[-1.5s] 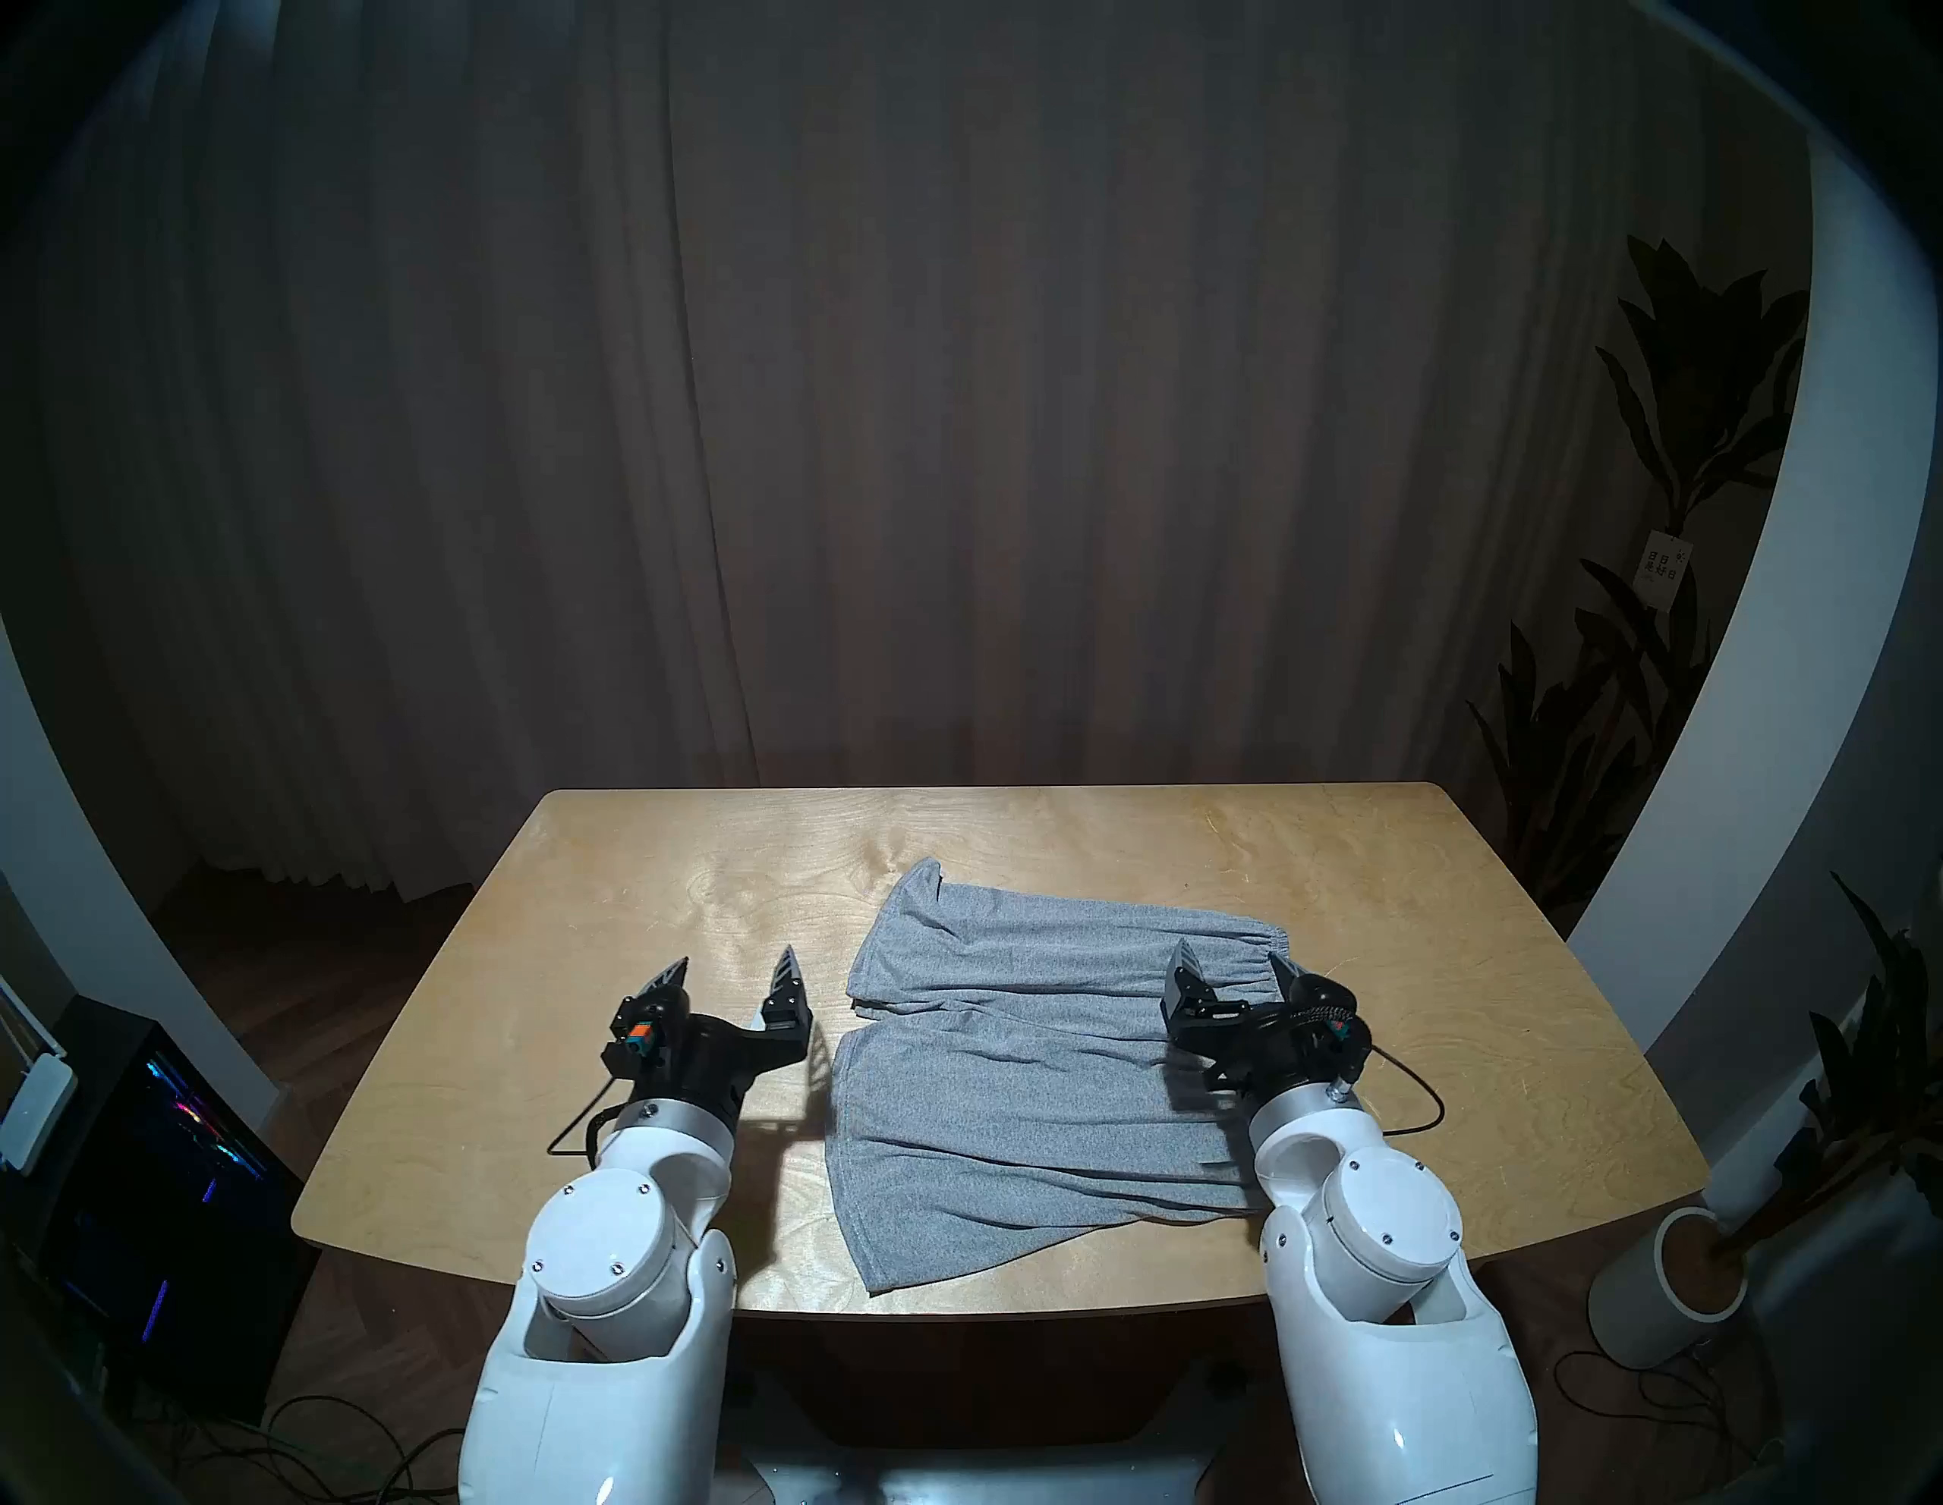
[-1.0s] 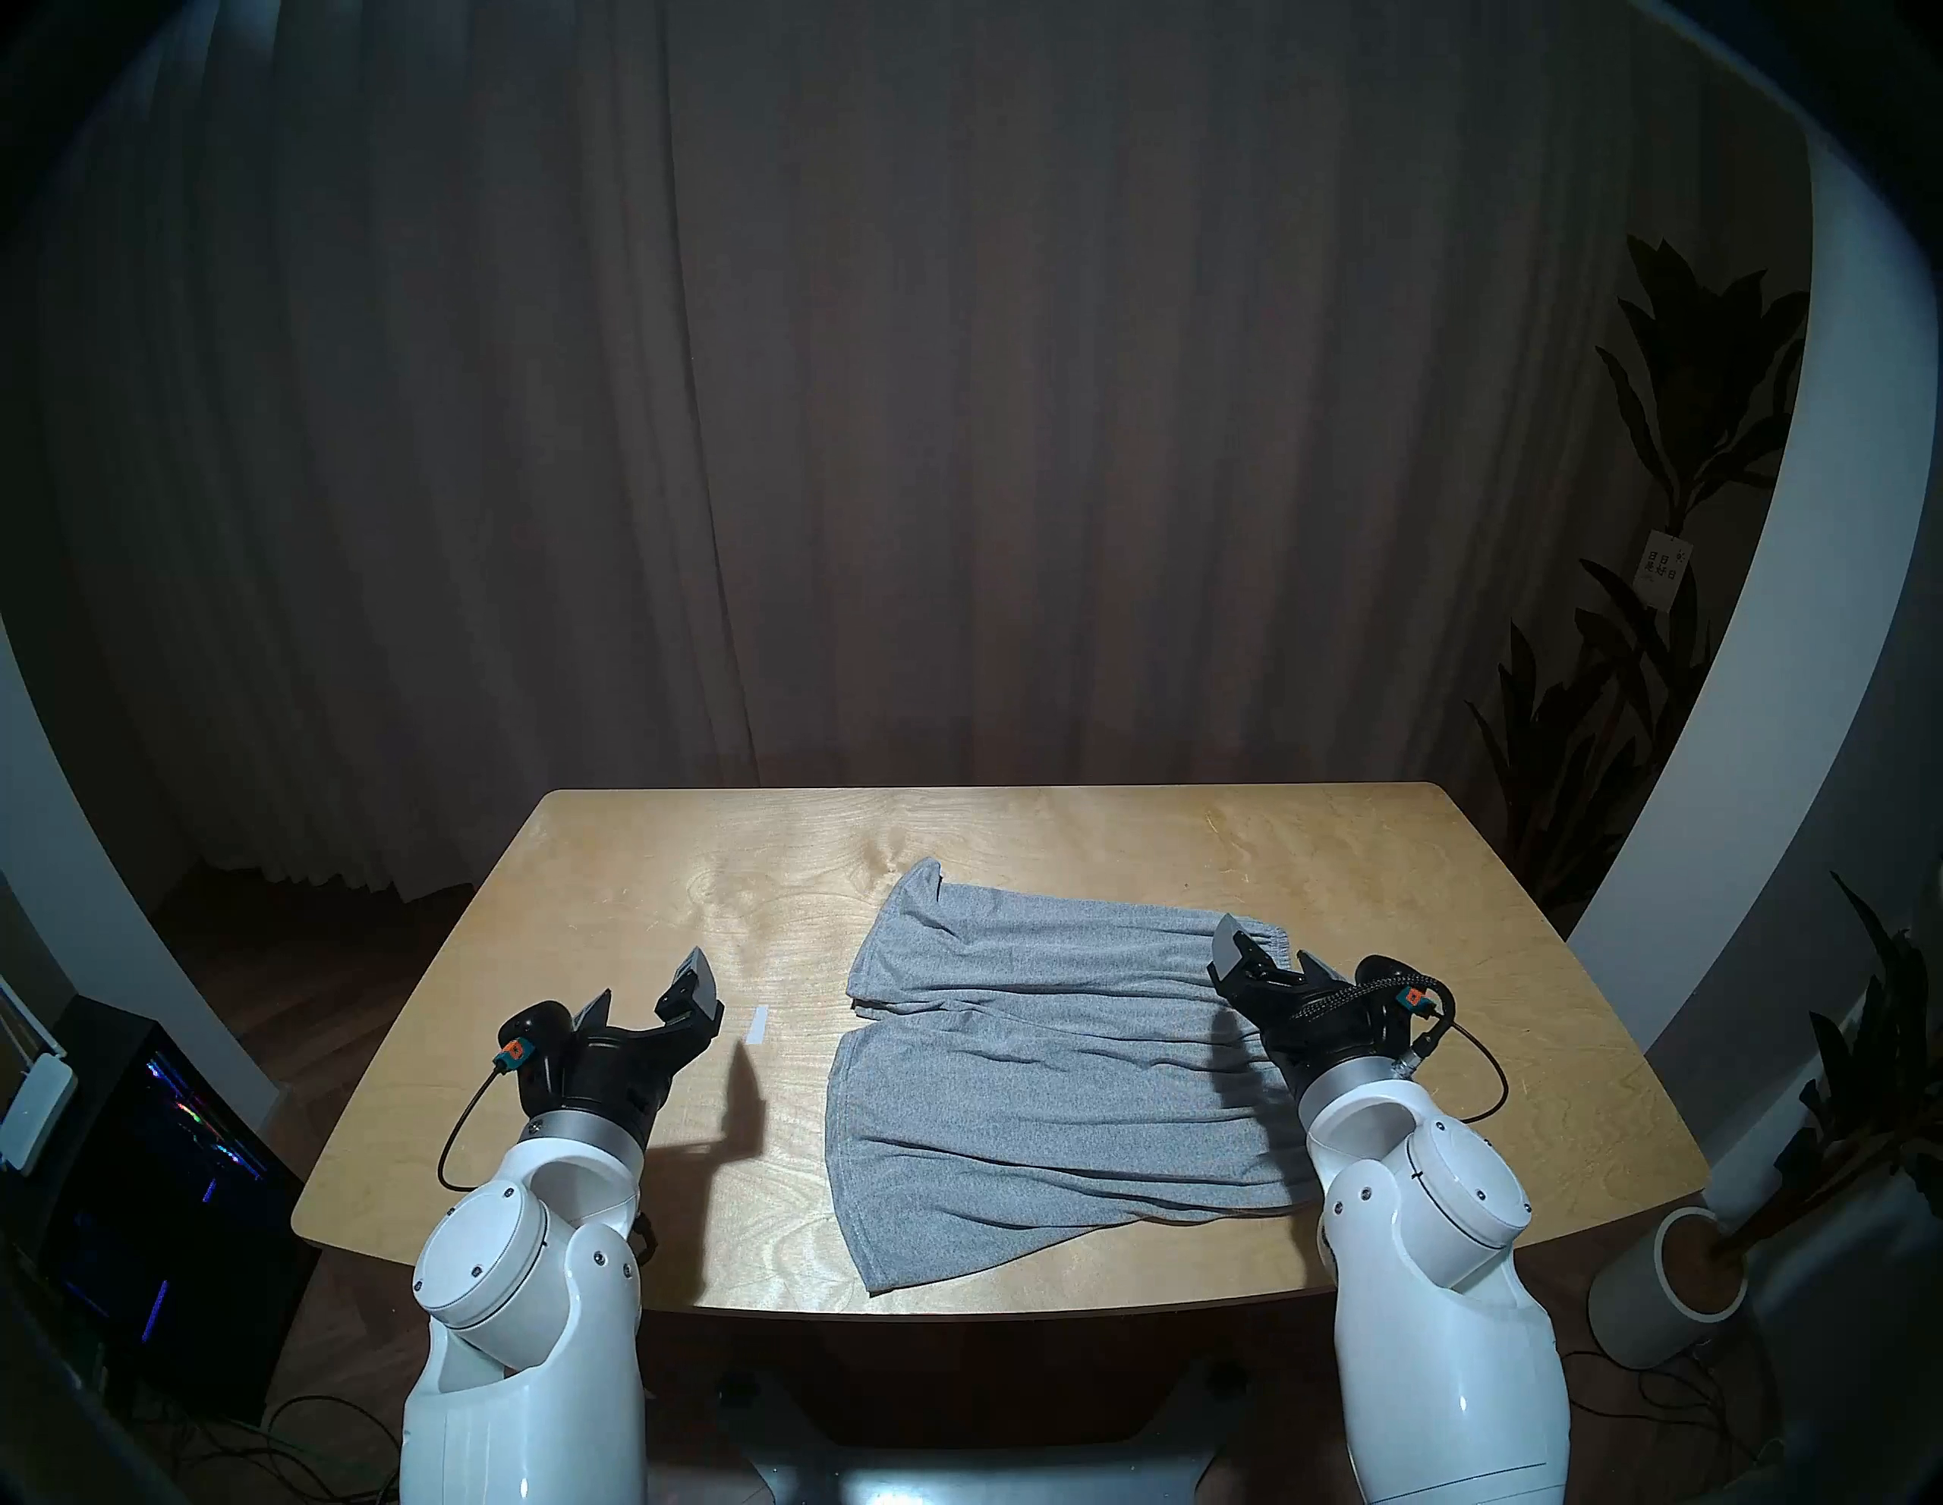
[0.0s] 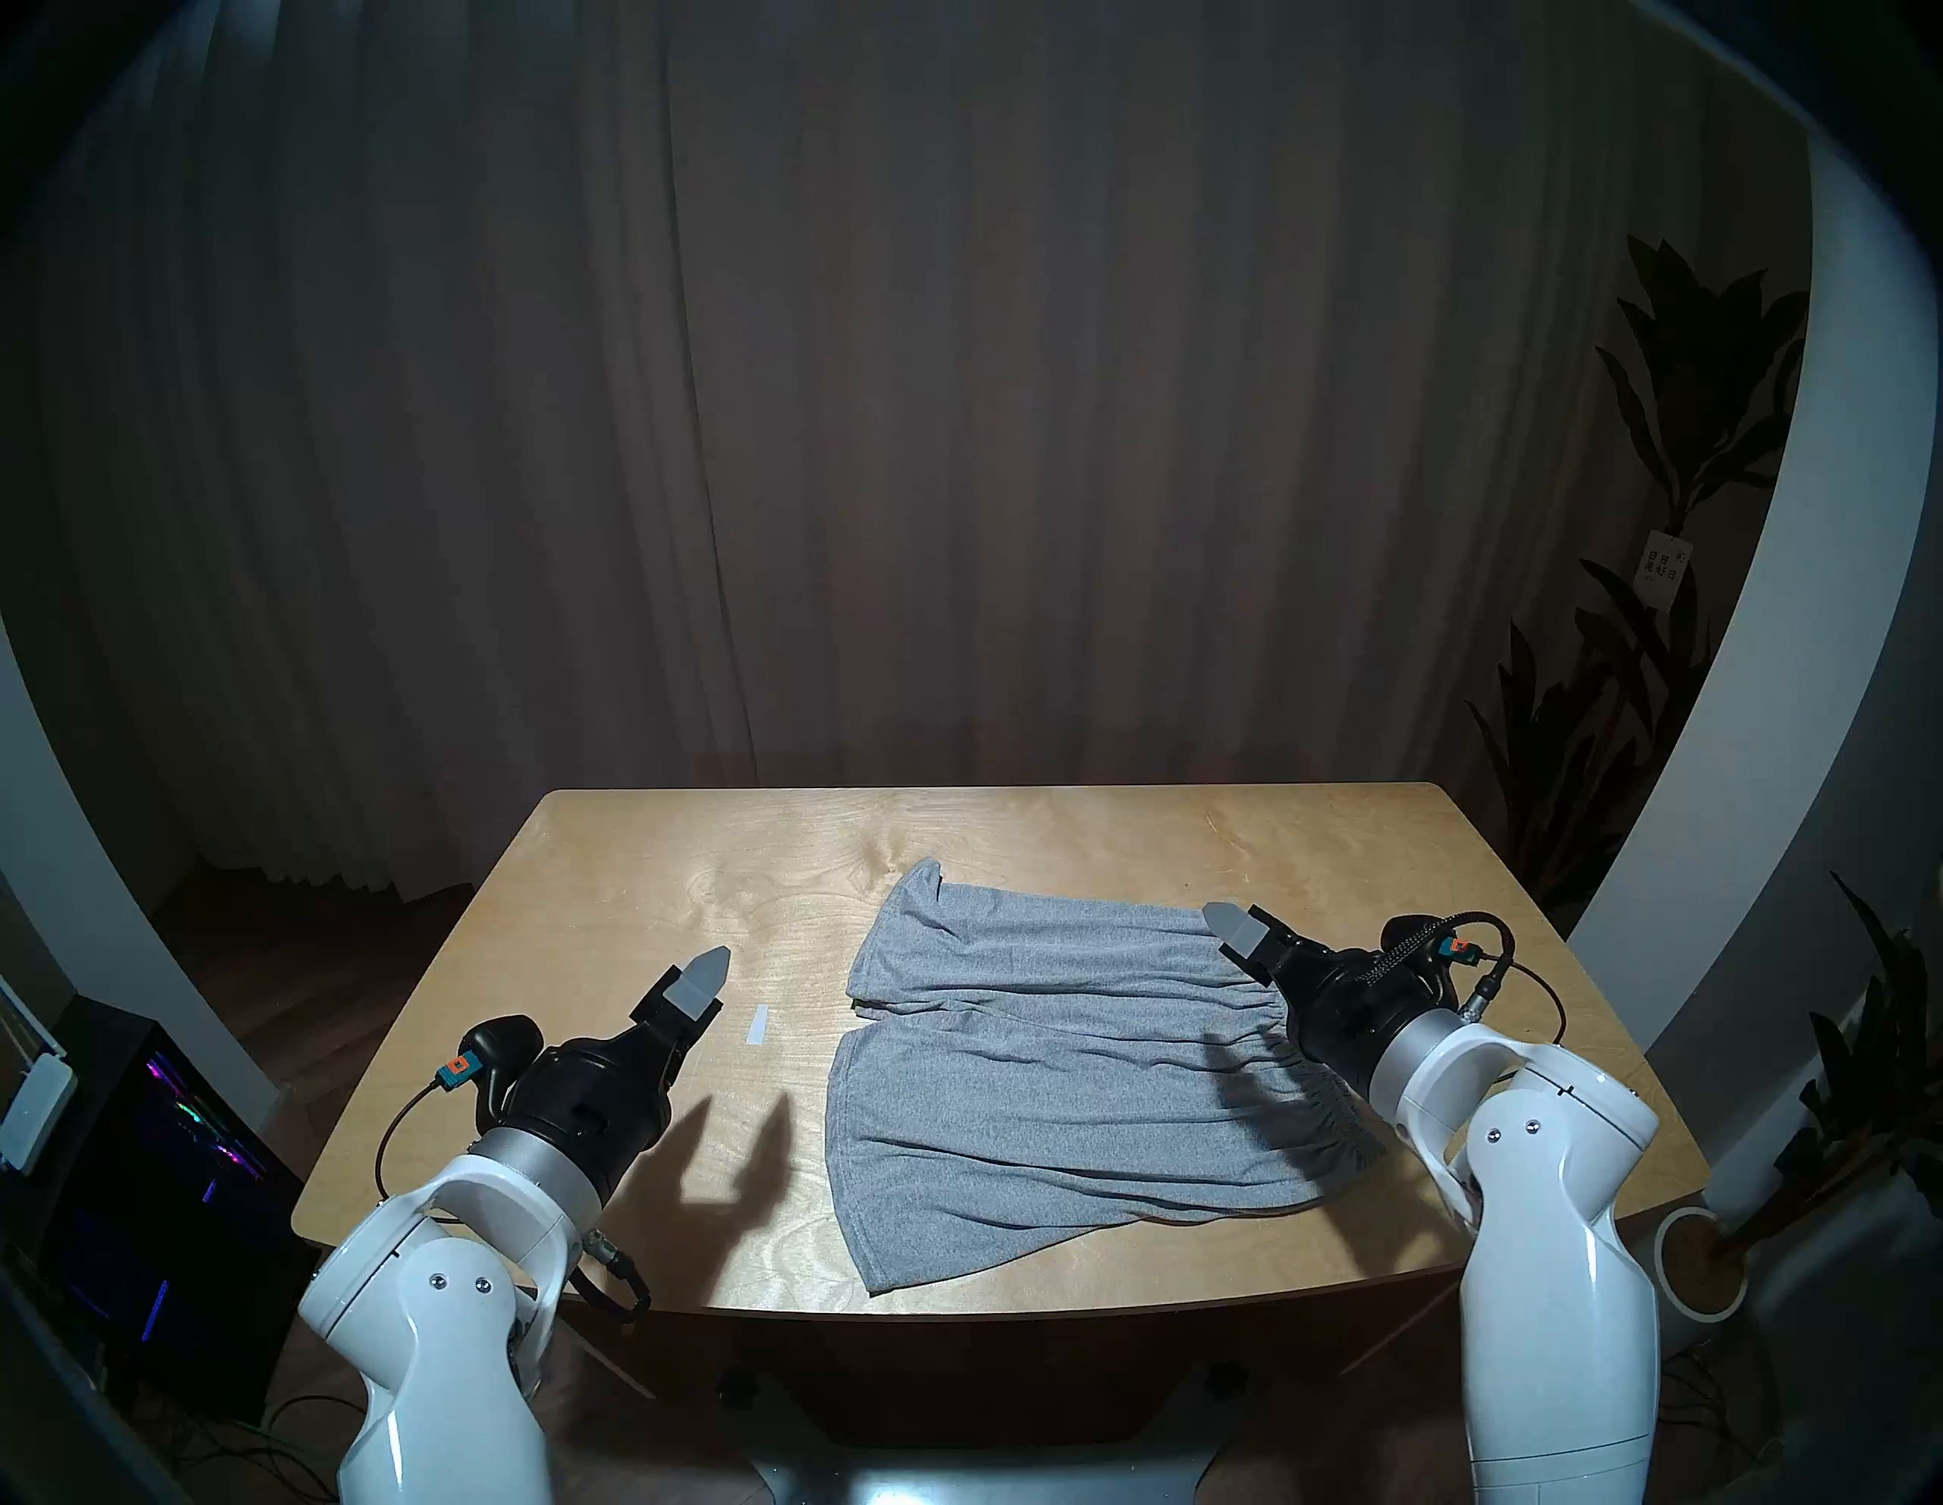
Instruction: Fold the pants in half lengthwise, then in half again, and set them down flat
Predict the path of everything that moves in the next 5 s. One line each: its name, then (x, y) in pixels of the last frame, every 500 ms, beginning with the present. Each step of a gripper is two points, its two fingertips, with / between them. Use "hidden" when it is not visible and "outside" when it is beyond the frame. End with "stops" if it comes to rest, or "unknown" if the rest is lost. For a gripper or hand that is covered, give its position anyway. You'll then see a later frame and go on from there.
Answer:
robot's left gripper: (675, 1017)/(725, 959) (687, 1055)/(733, 995) (683, 1112)/(727, 1048) (675, 1151)/(717, 1084) (747, 1168)/(787, 1100) (784, 1205)/(830, 1136) (799, 1204)/(852, 1138) (788, 1215)/(847, 1150) (784, 1222)/(844, 1159) (797, 1207)/(859, 1149) (825, 1187)/(890, 1138)
robot's right gripper: (1259, 952)/(1206, 909) (1235, 957)/(1203, 902) (1290, 1005)/(1279, 937) (1357, 1065)/(1358, 988) (1367, 1089)/(1376, 1007) (1353, 1102)/(1364, 1017) (1356, 1148)/(1366, 1058) (1399, 1201)/(1408, 1105) (1343, 1196)/(1359, 1097) (1299, 1202)/(1320, 1098) (1273, 1238)/(1293, 1127)

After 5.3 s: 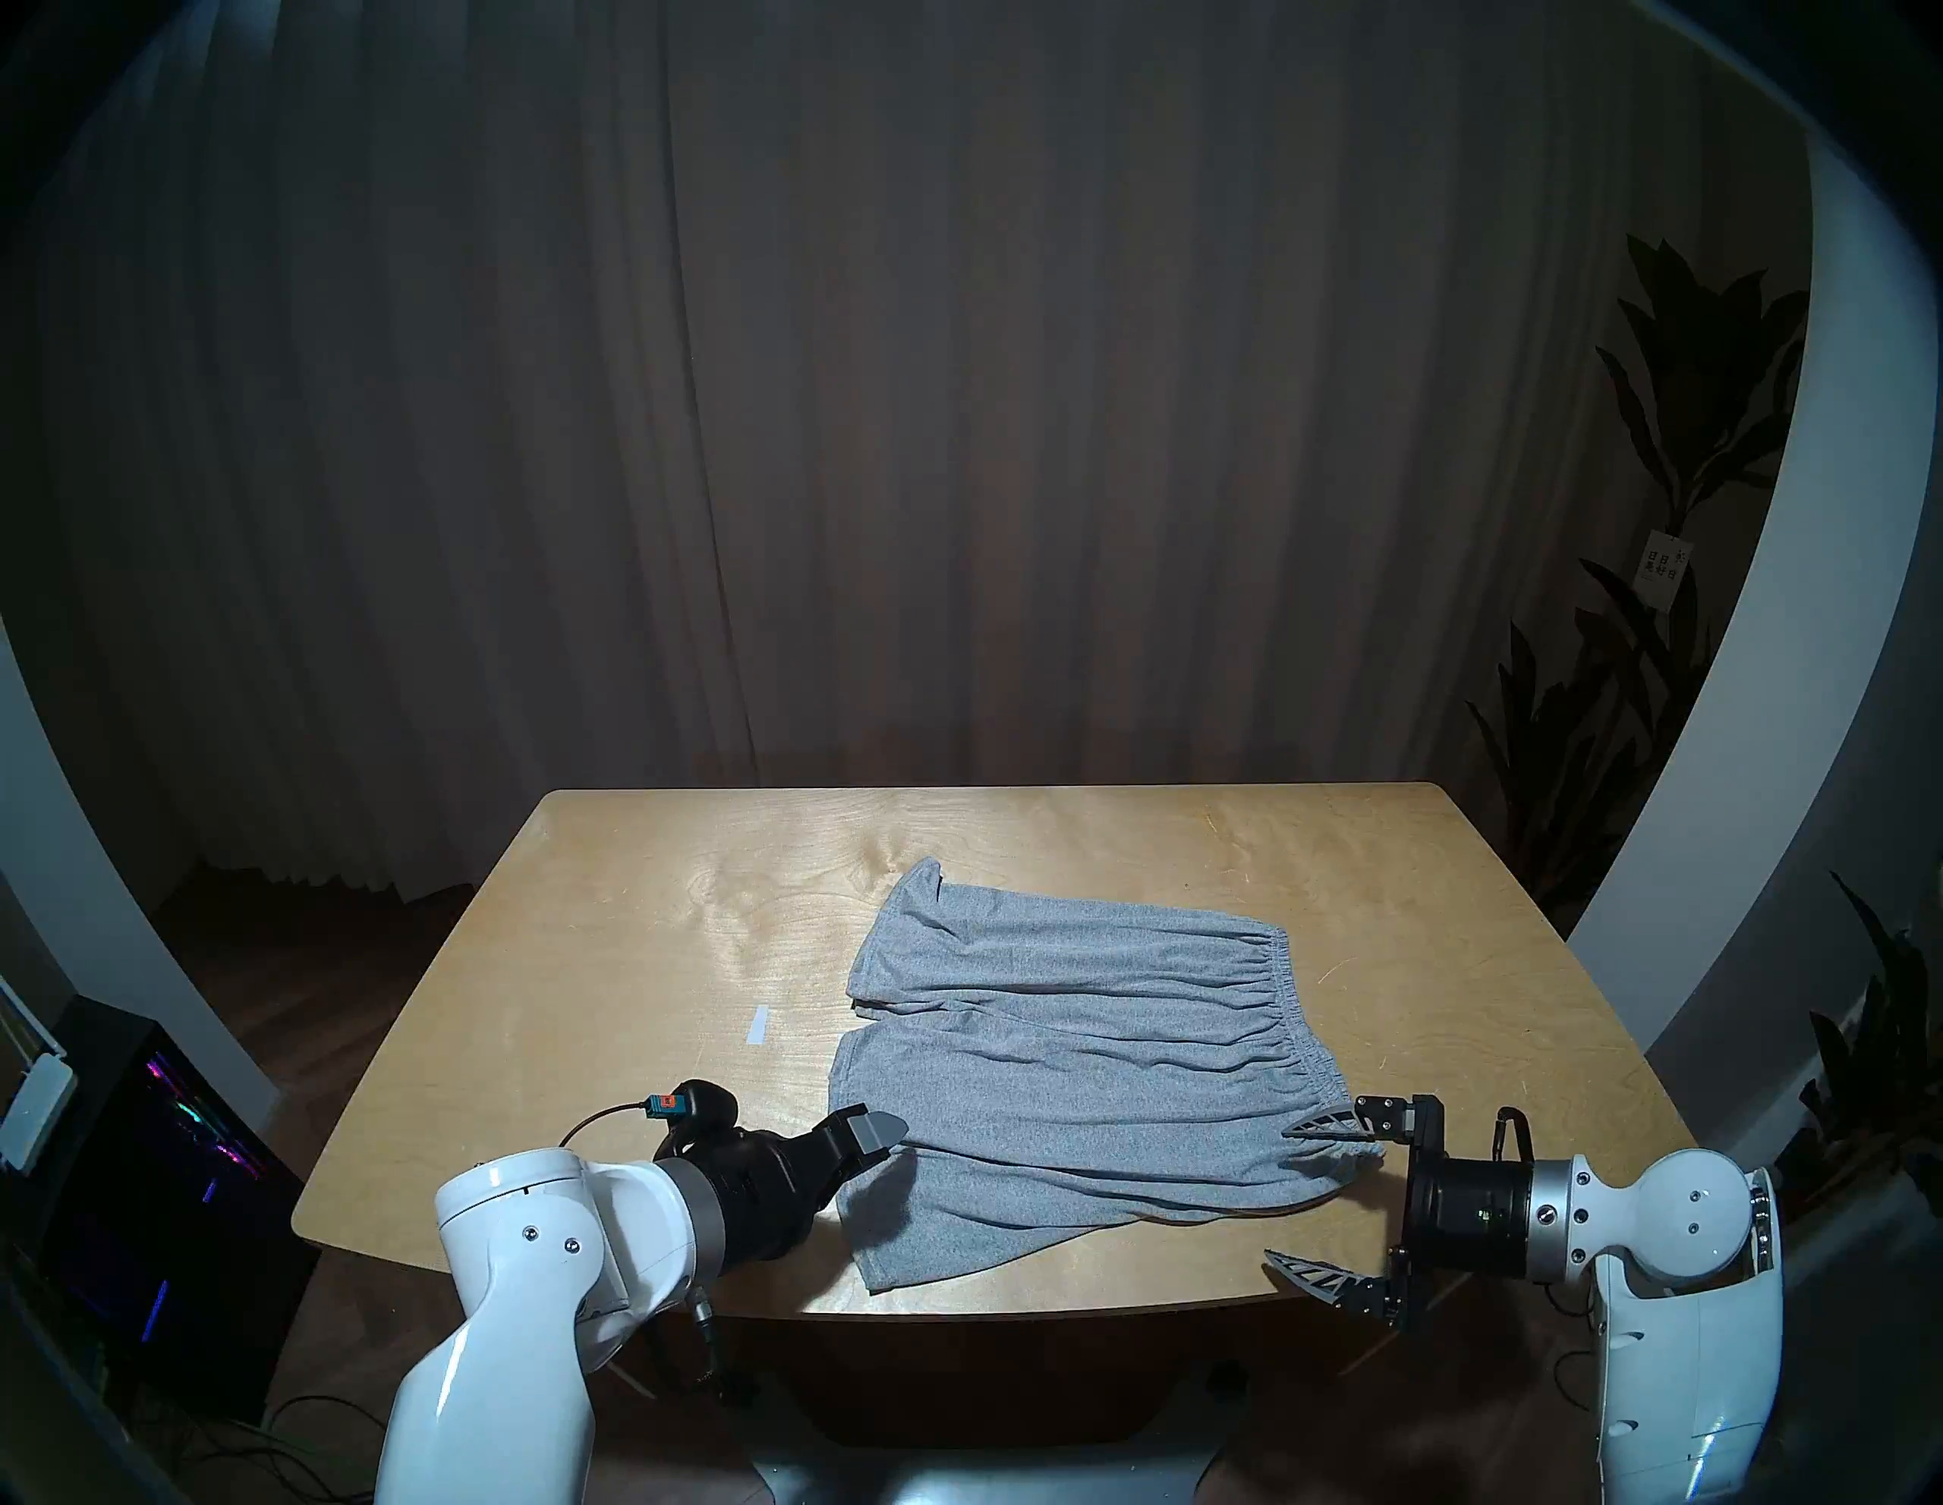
robot's left gripper: (837, 1180)/(902, 1135) (836, 1179)/(899, 1135) (825, 1182)/(884, 1140) (823, 1181)/(880, 1140) (824, 1170)/(877, 1134) (824, 1166)/(876, 1130) (827, 1163)/(879, 1133) (830, 1156)/(882, 1128) (837, 1147)/(888, 1122) (846, 1144)/(892, 1124) (852, 1138)/(895, 1119)
robot's right gripper: (1266, 1247)/(1281, 1134) (1341, 1128)/(1356, 1014) (1342, 1118)/(1353, 1005) (1362, 1223)/(1355, 1121) (1352, 1255)/(1334, 1160) (1320, 1220)/(1304, 1128) (1287, 1190)/(1274, 1100) (1257, 1174)/(1245, 1089) (1240, 1168)/(1229, 1086) (1231, 1163)/(1219, 1082) (1221, 1153)/(1216, 1126)

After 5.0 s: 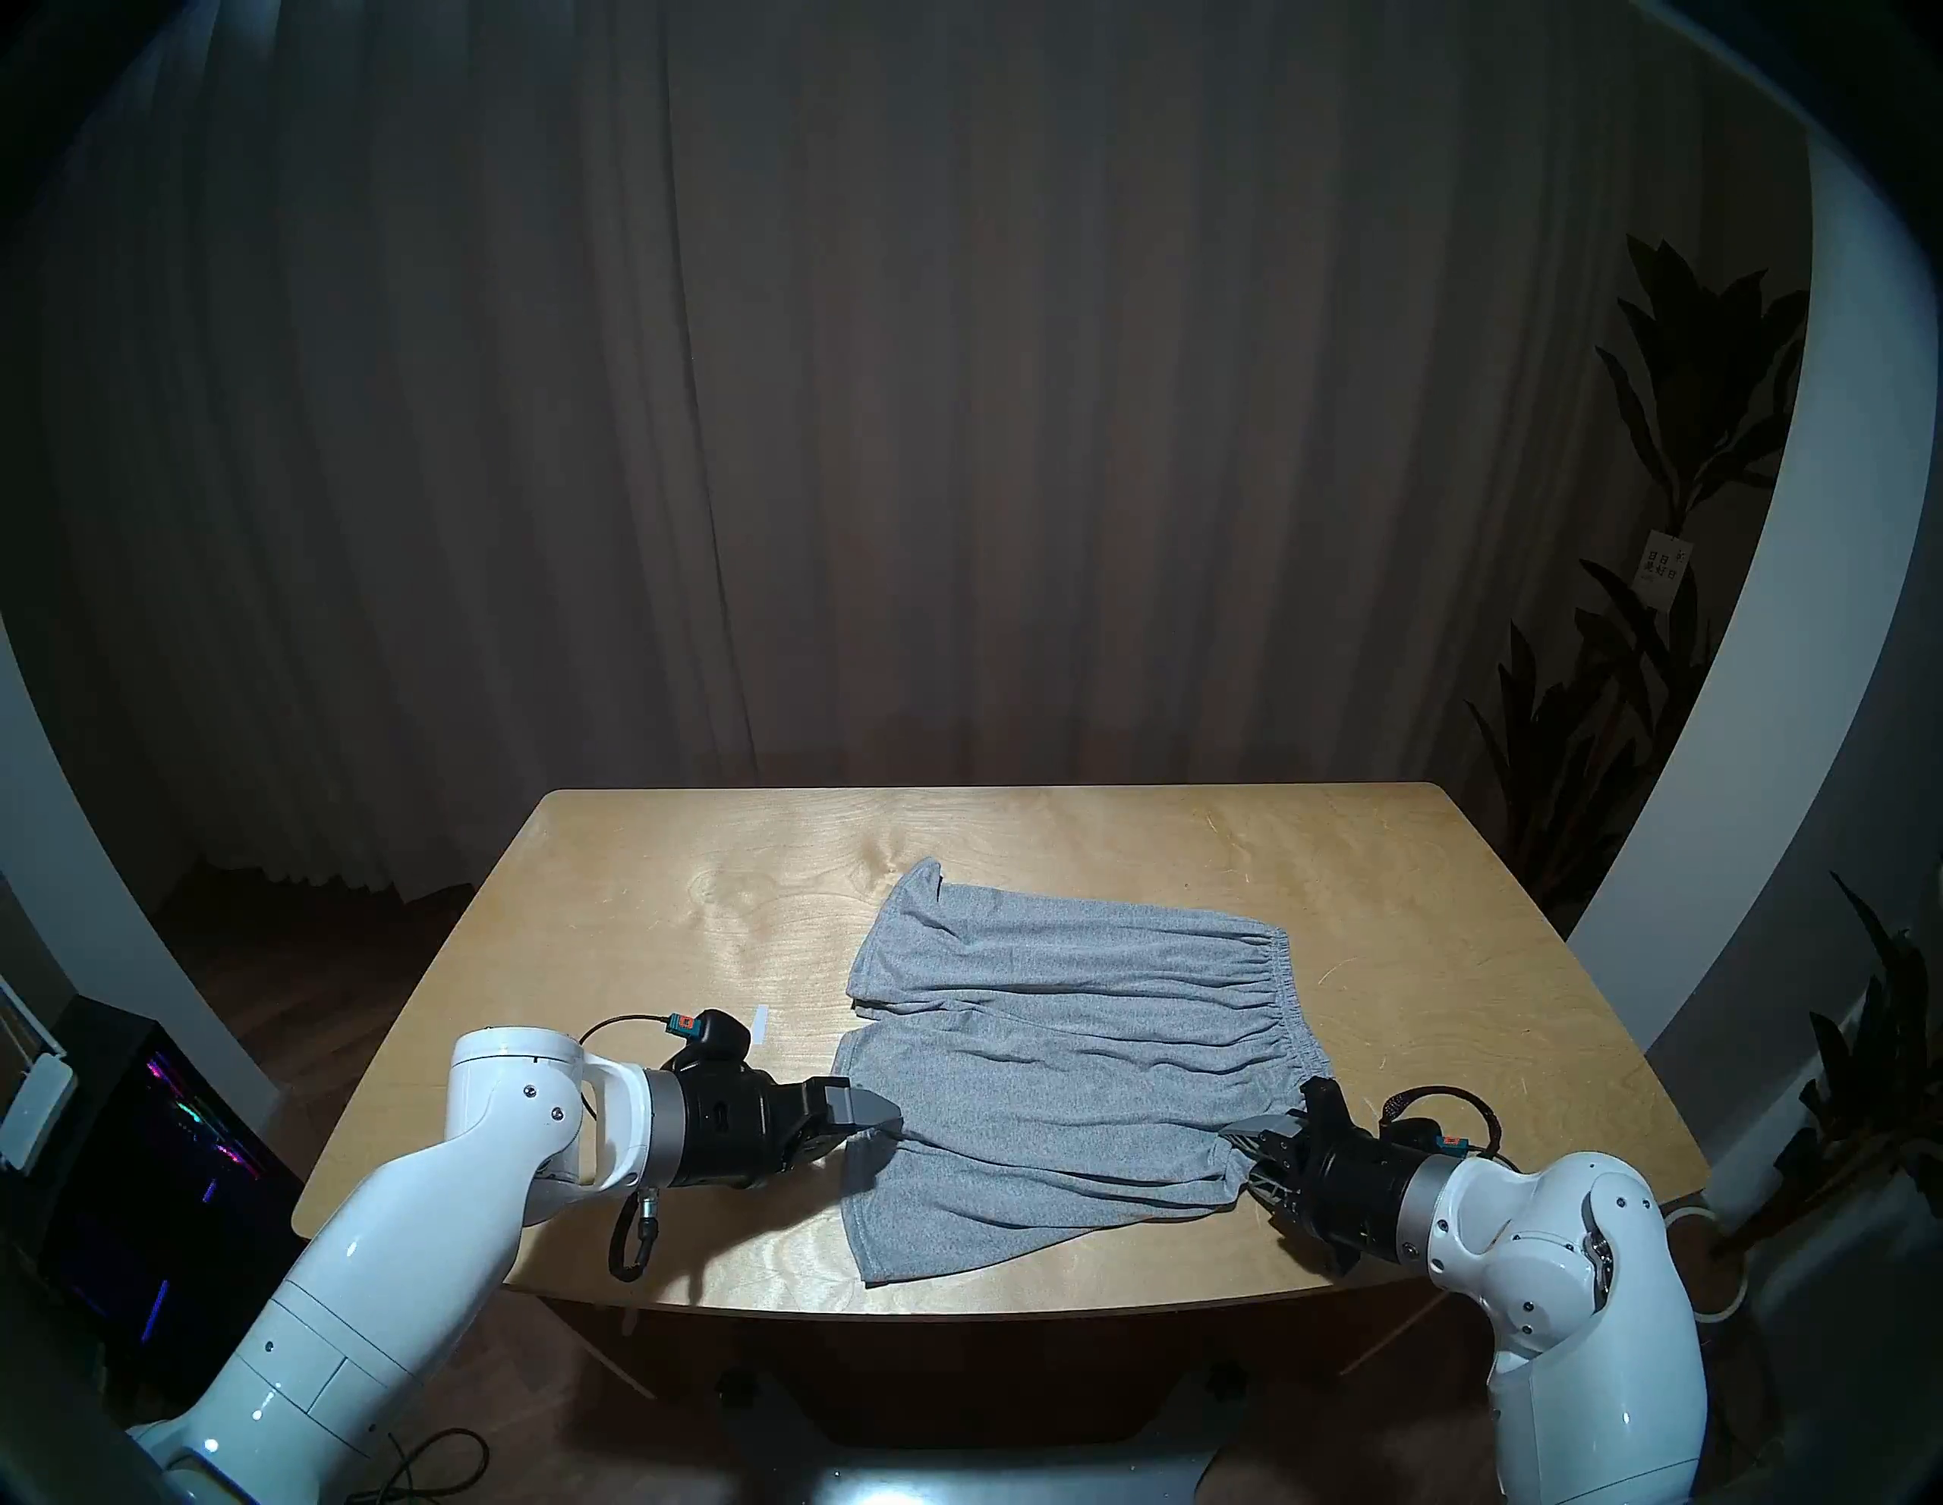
grey shorts: (1069, 1071) (1066, 1071) (1056, 1062) (1047, 1035) (1042, 1005) (1038, 986) (1041, 974) (1044, 962) (1060, 950) stops
robot's left gripper: (852, 1138)/(895, 1119) (866, 1135)/(868, 1134) (838, 1118)/(840, 1117) (818, 1066)/(820, 1065) (824, 989)/(826, 988) (829, 947)/(830, 946) (850, 898)/(852, 897) (869, 872)/(871, 872) (882, 861)/(884, 861) (890, 864)/(892, 864) (897, 876)/(899, 876)
robot's right gripper: (1221, 1153)/(1216, 1126) (1219, 1153)/(1215, 1126) (1208, 1128)/(1208, 1125) (1218, 1080)/(1218, 1077) (1212, 1032)/(1212, 1029) (1191, 993)/(1191, 990) (1180, 972)/(1180, 969) (1186, 930)/(1185, 927) (1198, 914)/(1198, 911) stops

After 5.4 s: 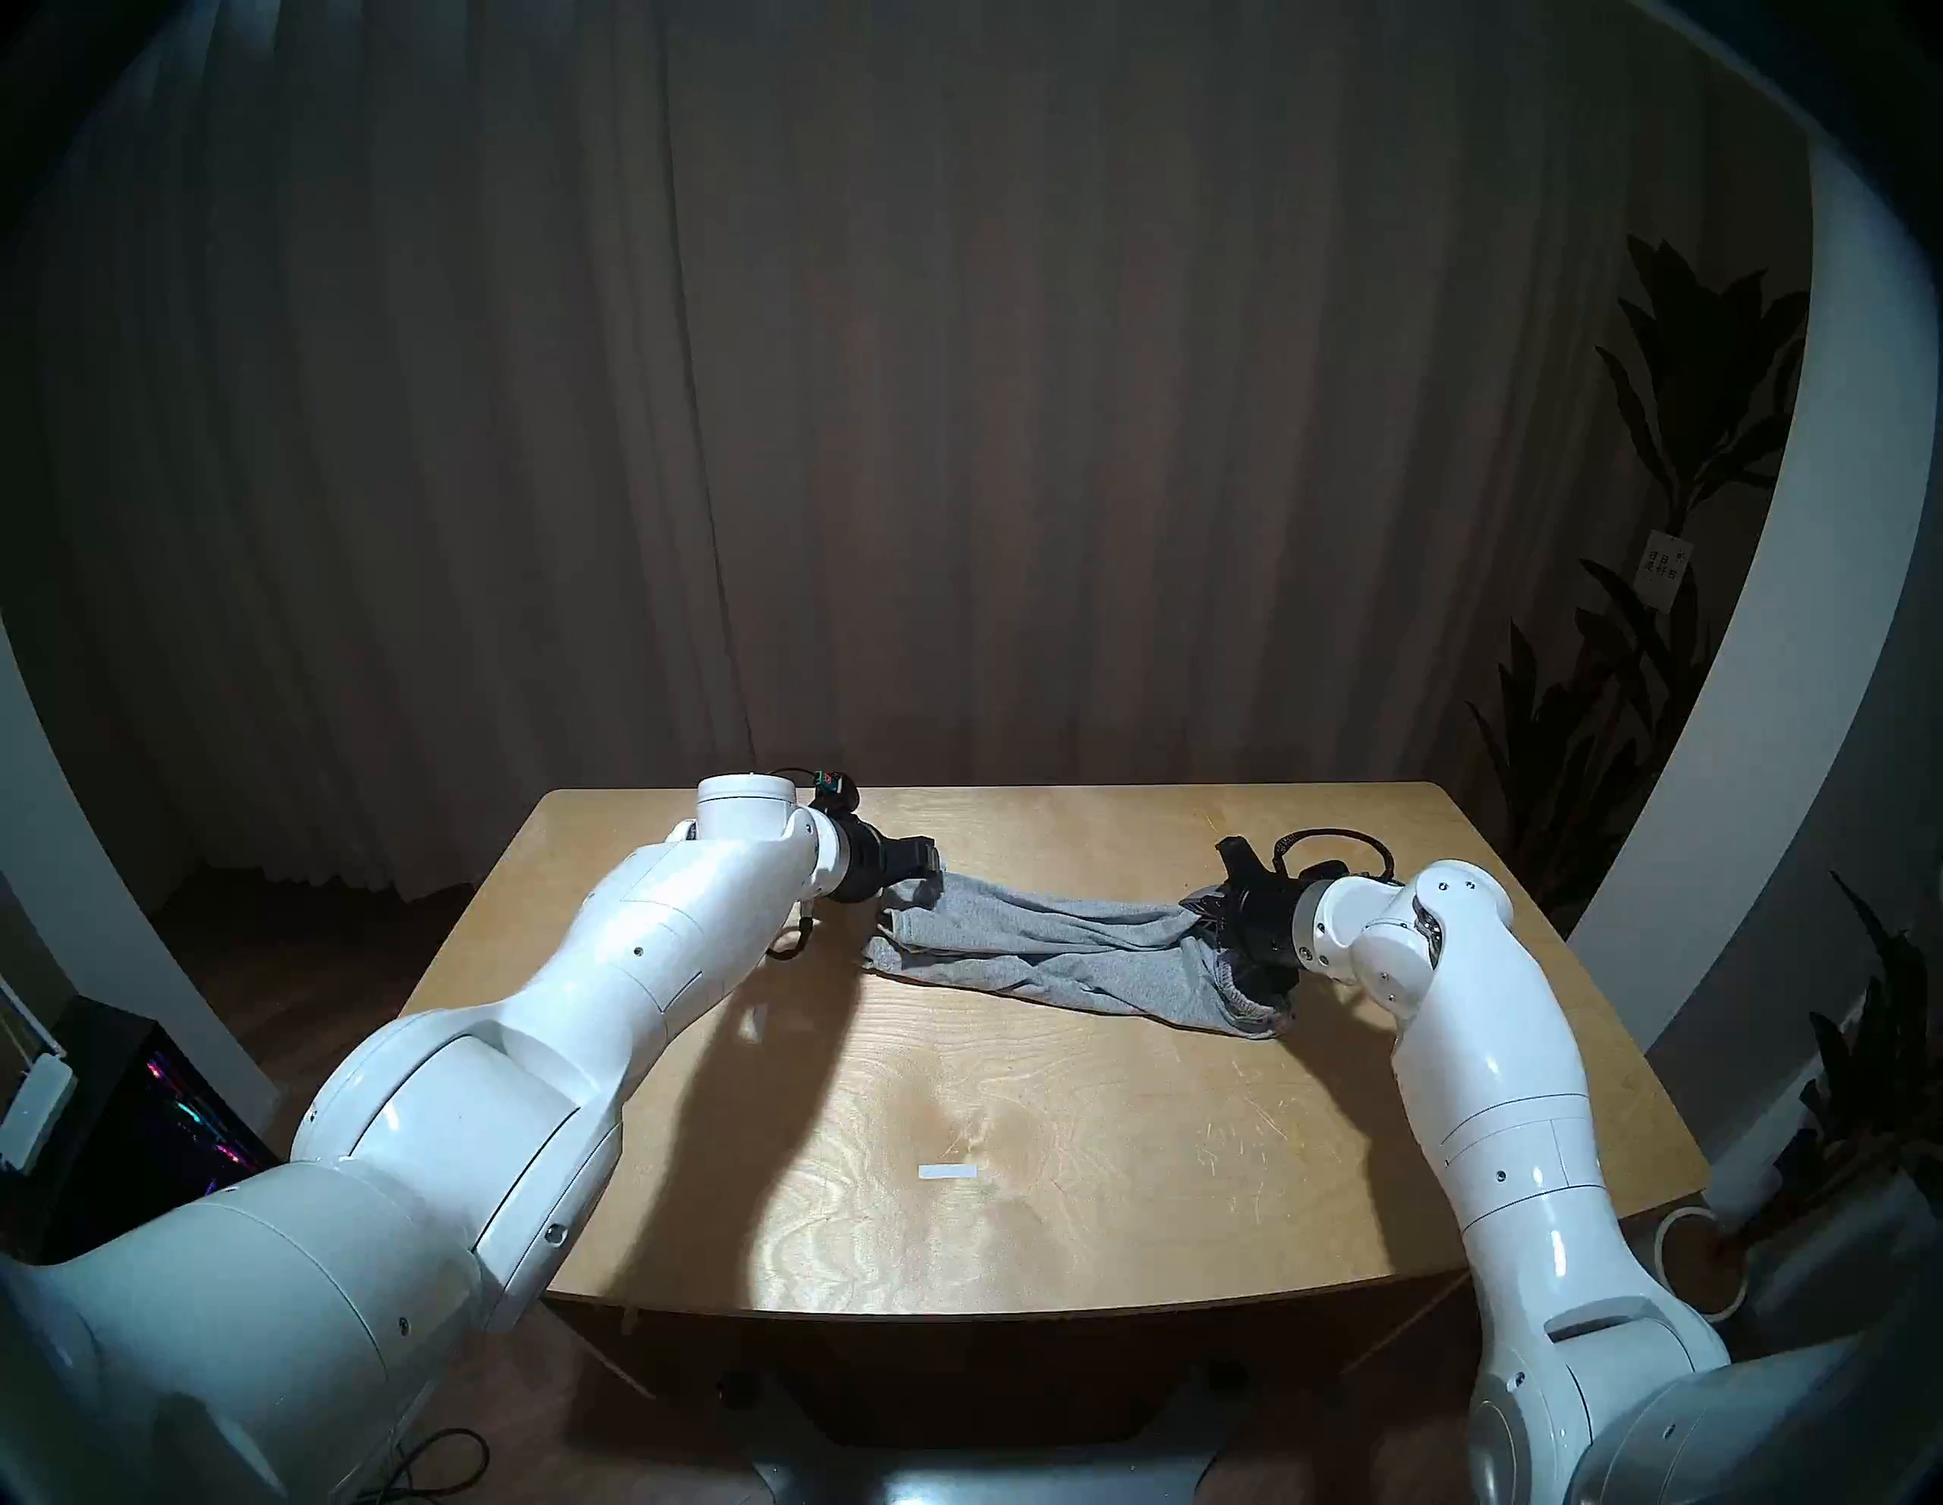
robot's left gripper: (882, 872)/(926, 868) (875, 825)/(936, 822) (843, 797)/(901, 792) (789, 783)/(845, 773) (770, 811)/(823, 799) (727, 827)/(784, 807) (721, 822)/(781, 799) (709, 846)/(772, 823) (707, 853)/(771, 828) stops
robot's right gripper: (1181, 906)/(1180, 904) (1188, 902)/(1181, 884) (1241, 910)/(1210, 842) (1330, 905)/(1299, 834) (1364, 988)/(1332, 914) (1368, 1034)/(1341, 954) (1319, 1034)/(1293, 955) (1296, 1022)/(1270, 944) (1271, 1023)/(1244, 947) (1251, 1013)/(1224, 941) (1238, 1007)/(1219, 960)

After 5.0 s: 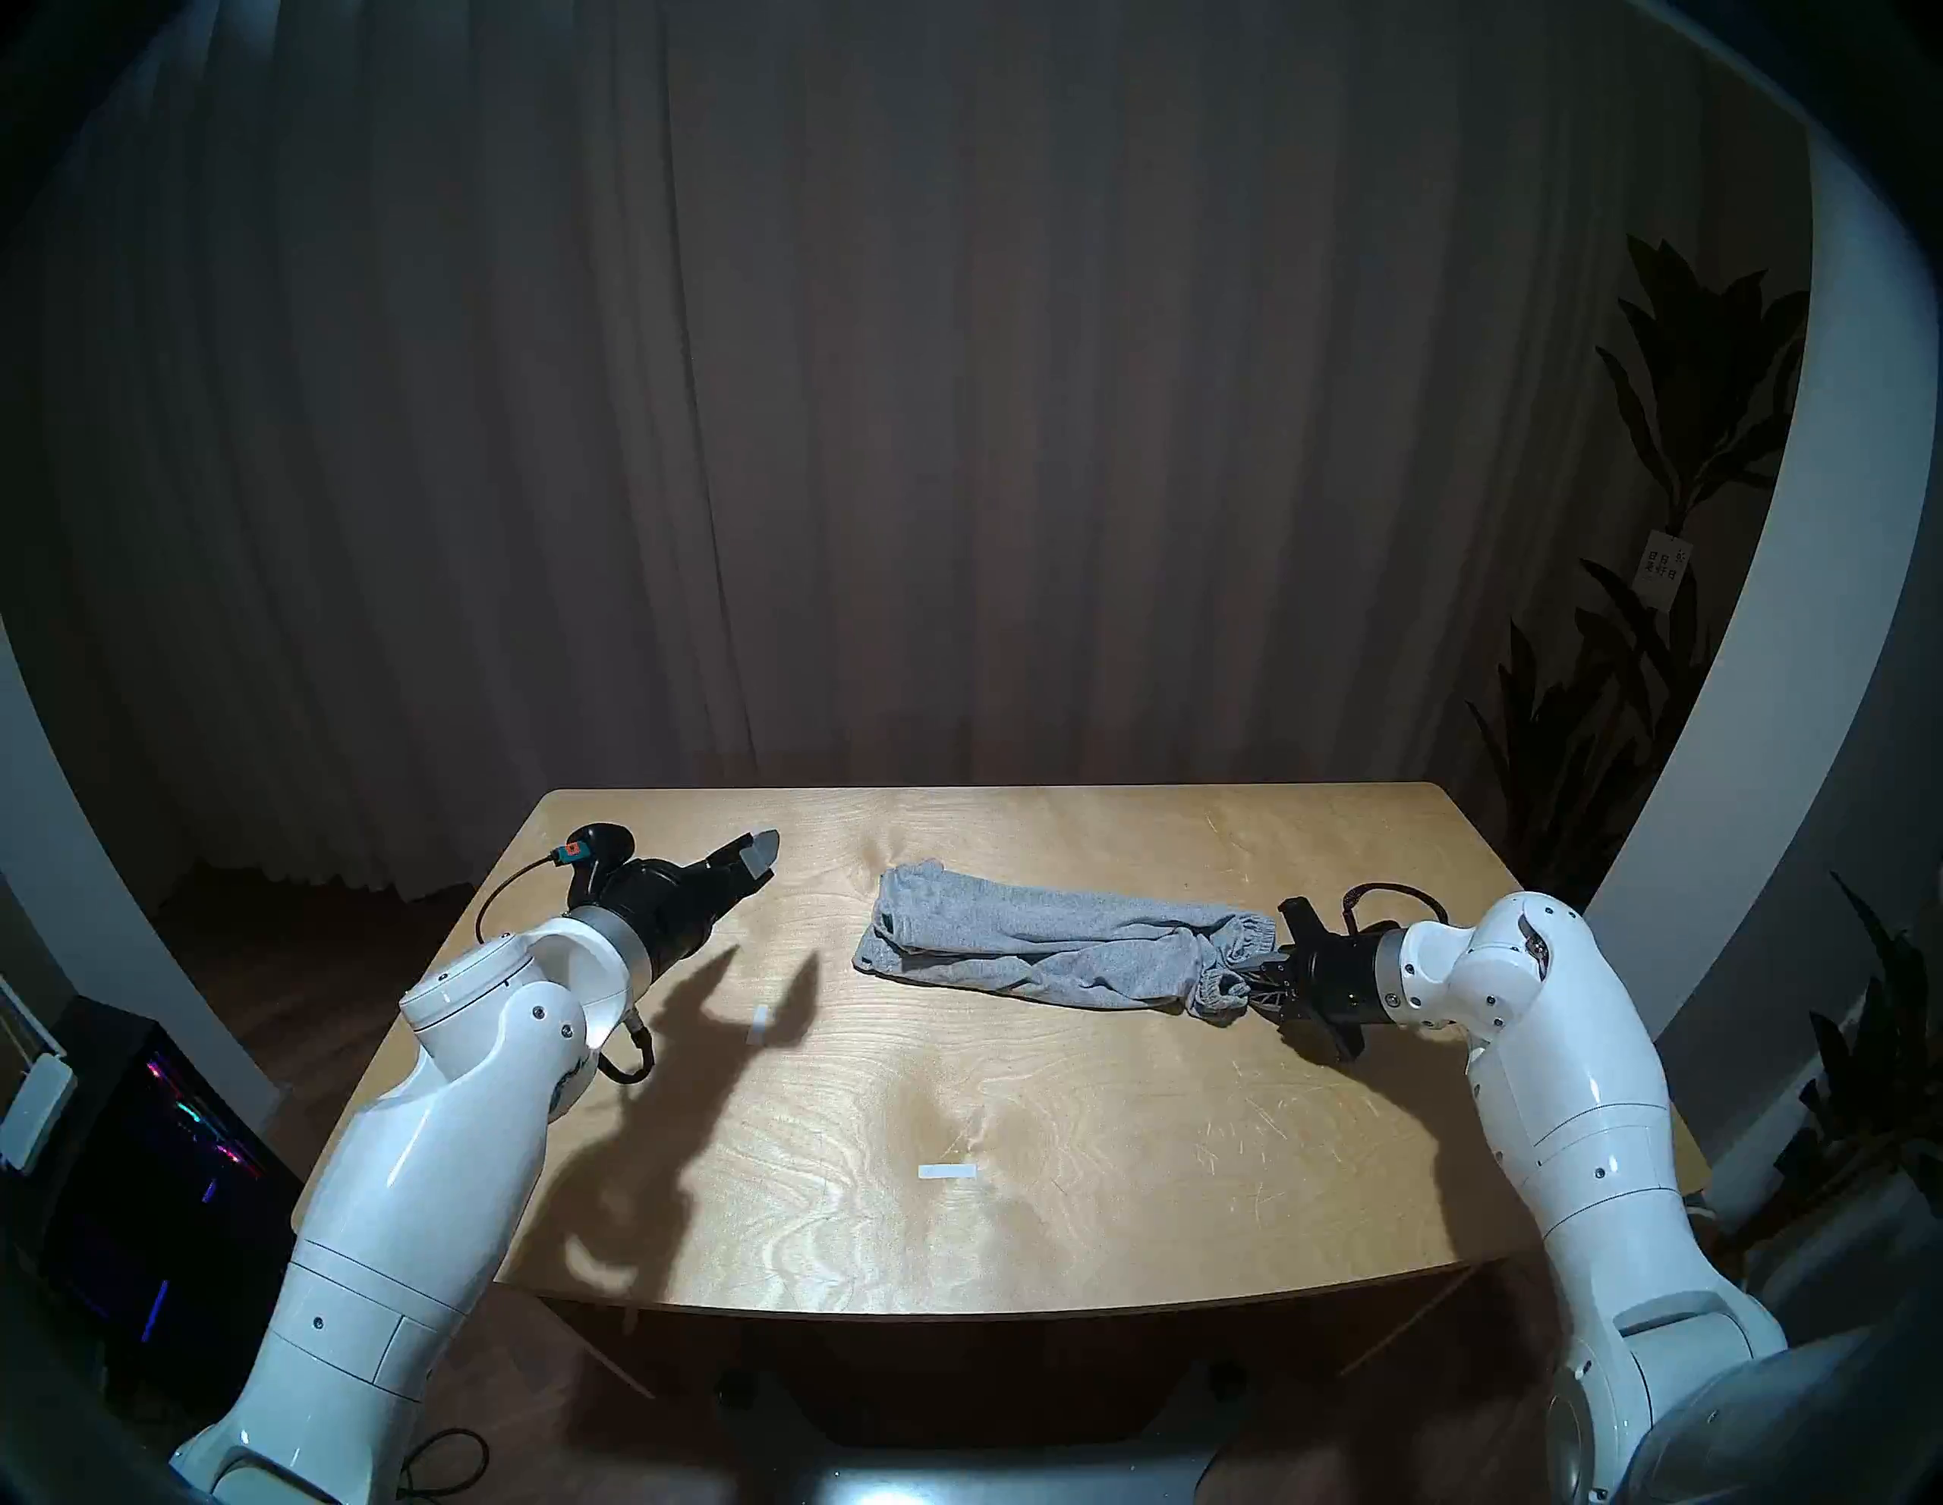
grey shorts: (1063, 944) (1063, 941) (1040, 936) (1018, 931) (991, 928) (956, 925) (917, 919) (913, 919) (904, 923) stops
robot's left gripper: (710, 865)/(773, 838) (705, 867)/(769, 839) (693, 868)/(757, 839) (653, 882)/(716, 850) (602, 892)/(662, 855) (567, 905)/(625, 865) (547, 911)/(603, 868) (543, 908)/(598, 865) (537, 906)/(591, 862) stops
robot's right gripper: (1238, 1007)/(1219, 960) (1240, 960)/(1238, 955) (1174, 892)/(1172, 889) (1103, 873)/(1102, 870) (1013, 867)/(1011, 863) (953, 878)/(950, 875) (908, 844)/(905, 841) (899, 847)/(896, 845) (864, 871)/(861, 869) (839, 889)/(835, 888) (835, 894)/(764, 877)

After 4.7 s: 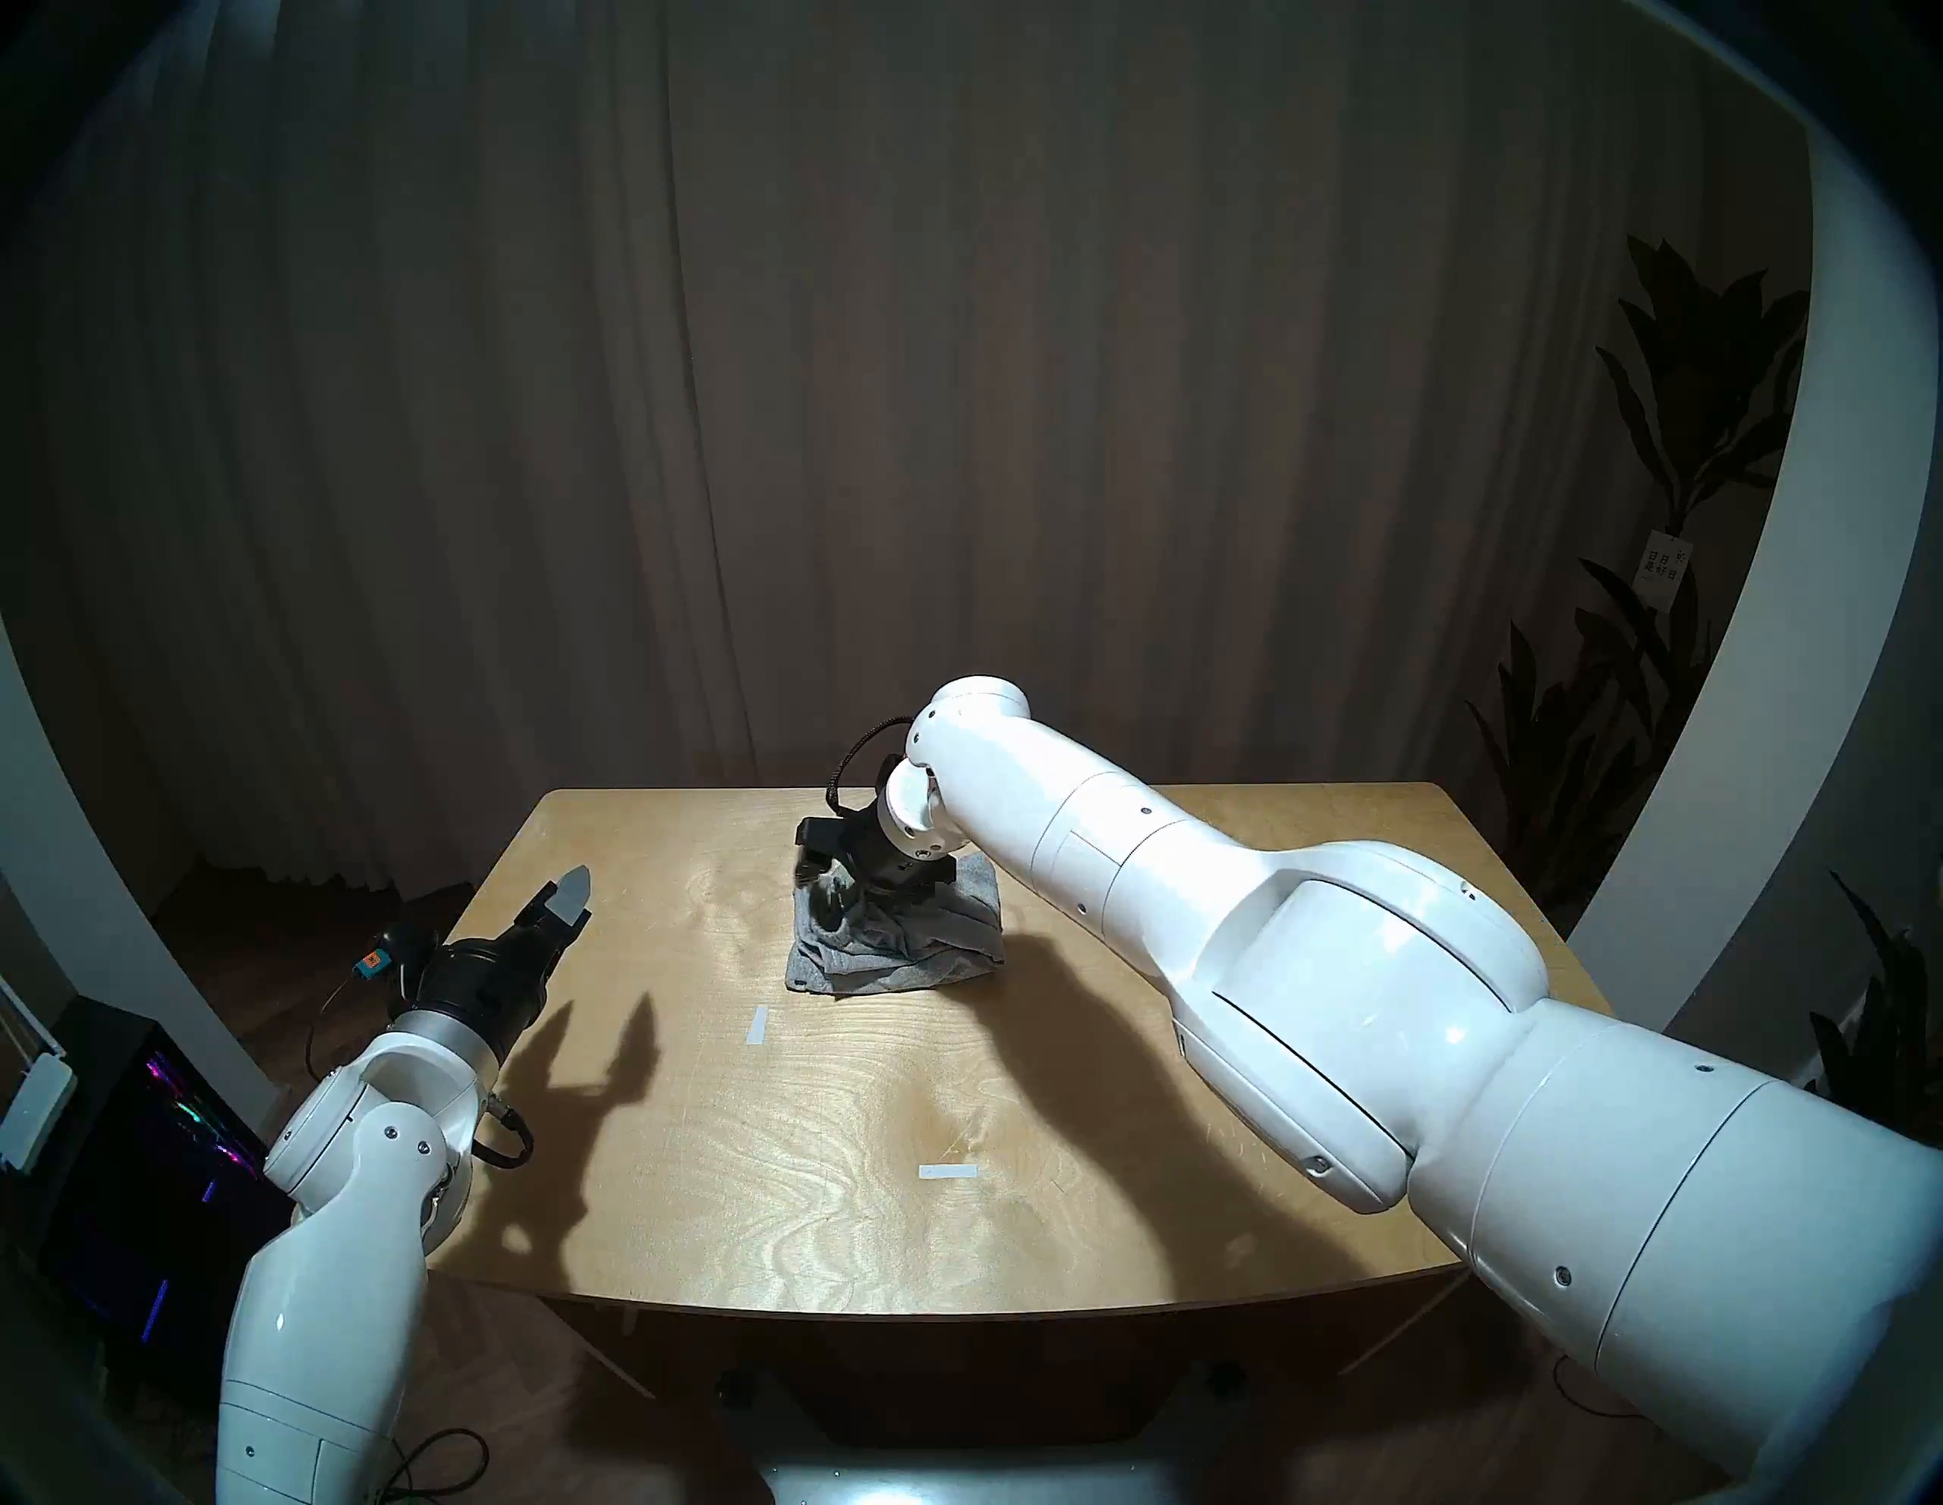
robot's left gripper: (531, 921)/(584, 874) (530, 914)/(584, 869) (560, 908)/(616, 866) (570, 901)/(627, 861) (571, 880)/(640, 850) (610, 843)/(691, 828) (652, 798)/(738, 795) (666, 784)/(753, 790) (683, 777)/(768, 788) (701, 762)/(785, 778) (709, 749)/(793, 767)
robot's right gripper: (831, 894)/(827, 893) (815, 893)/(738, 877) (830, 899)/(754, 883) (851, 872)/(775, 860) (899, 788)/(827, 770) (1052, 834)/(988, 809) (1120, 822)/(1060, 792) (1142, 794)/(1083, 764) (1152, 788)/(1093, 762) (1145, 840)/(1088, 812) (1130, 778)/(1071, 759)

